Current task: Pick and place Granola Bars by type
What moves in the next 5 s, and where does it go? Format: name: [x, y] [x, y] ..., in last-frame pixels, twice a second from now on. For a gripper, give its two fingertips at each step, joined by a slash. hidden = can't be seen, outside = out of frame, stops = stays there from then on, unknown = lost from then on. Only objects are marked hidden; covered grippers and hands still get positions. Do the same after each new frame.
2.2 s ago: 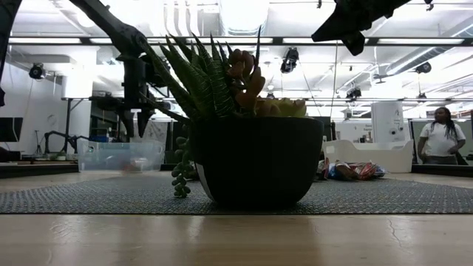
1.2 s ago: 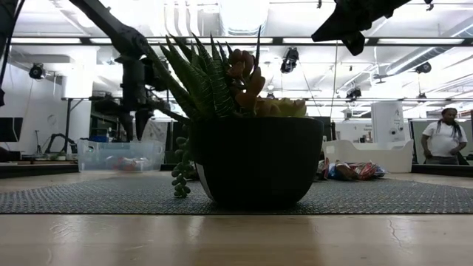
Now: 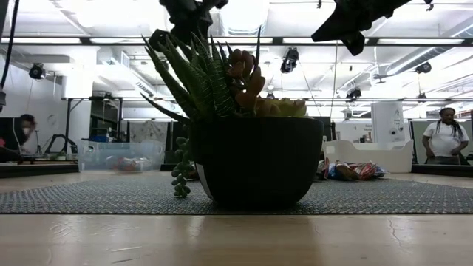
robot's left gripper: [205, 55]/[205, 55] [208, 44]/[208, 44] [208, 45]/[208, 45] [209, 47]/[209, 47] [207, 53]/[207, 53] [203, 72]/[203, 72] [210, 96]/[210, 96] [211, 95]/[211, 95] [211, 94]/[211, 94] [209, 100]/[209, 99] [199, 105]/[211, 99]

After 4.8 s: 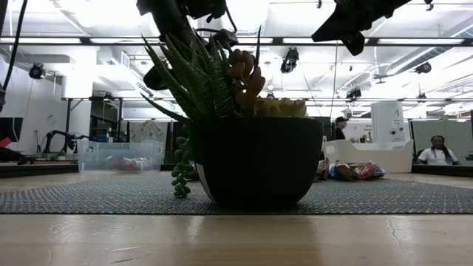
robot's left gripper: [207, 101]/[212, 98] [186, 113]/[204, 105] [188, 129]/[209, 122] [184, 141]/[206, 136] [182, 159]/[204, 156] [183, 170]/[205, 169] [183, 171]/[198, 170] [186, 171]/[194, 170] [188, 153]/[195, 153] [238, 84]/[243, 81] [237, 23]/[241, 19]
robot's right gripper: [312, 39]/[312, 39] [313, 42]/[313, 42] [314, 44]/[314, 44] [315, 46]/[315, 46] [315, 47]/[315, 47] [315, 47]/[315, 47] [315, 47]/[315, 47] [315, 47]/[315, 47] [315, 47]/[315, 47] [313, 39]/[313, 39] outside

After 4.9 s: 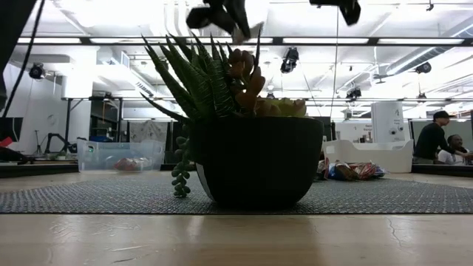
robot's left gripper: [238, 35]/[242, 31] outside outside outside outside outside outside outside outside outside outside

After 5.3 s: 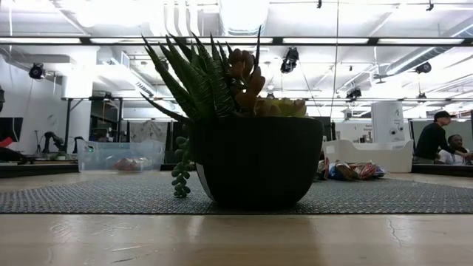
beige granola bar: hidden hidden hidden hidden hidden hidden hidden [321, 59] [337, 83] [351, 110] [360, 130]
robot's left gripper: outside outside outside outside outside outside outside outside outside [176, 1]/[176, 1] outside
robot's right gripper: outside outside outside outside outside outside [280, 30]/[281, 32] [310, 59]/[312, 60] [330, 87]/[332, 87] [343, 117]/[345, 116] [357, 135]/[359, 135]

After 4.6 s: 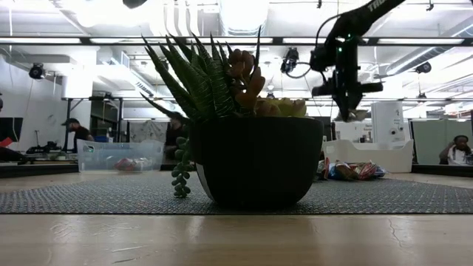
beige granola bar: [353, 115] [361, 134] [361, 141] hidden hidden hidden hidden hidden hidden hidden hidden
robot's left gripper: outside outside outside outside outside outside outside outside [200, 1]/[200, 1] [207, 11]/[207, 11] [236, 7]/outside
robot's right gripper: [346, 120]/[348, 120] [354, 140]/[356, 139] [354, 147]/[356, 146] [350, 146]/[352, 146] [345, 146]/[354, 146] [331, 131]/[339, 132] [313, 82]/[313, 82] [304, 48]/[304, 48] [308, 39]/[308, 39] [308, 40]/[308, 40] [316, 45]/[316, 45]

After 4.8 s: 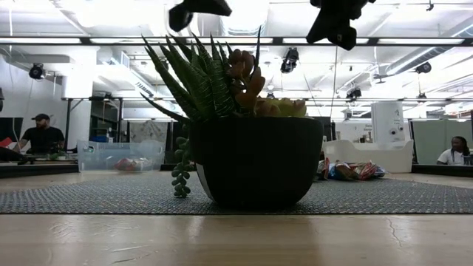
robot's left gripper: [229, 11]/[229, 10] [230, 20]/[237, 3] [228, 23]/[239, 5] [222, 50]/[238, 38] [213, 84]/[231, 78] [212, 112]/[231, 108] [208, 127]/[228, 125] [202, 148]/[224, 146] [209, 149]/[230, 147] [203, 165]/[224, 163] [204, 169]/[226, 167]
robot's right gripper: [309, 41]/[309, 41] [319, 39]/[319, 39] [324, 29]/[324, 29] [324, 32]/[324, 32] [326, 36]/[326, 36] stops

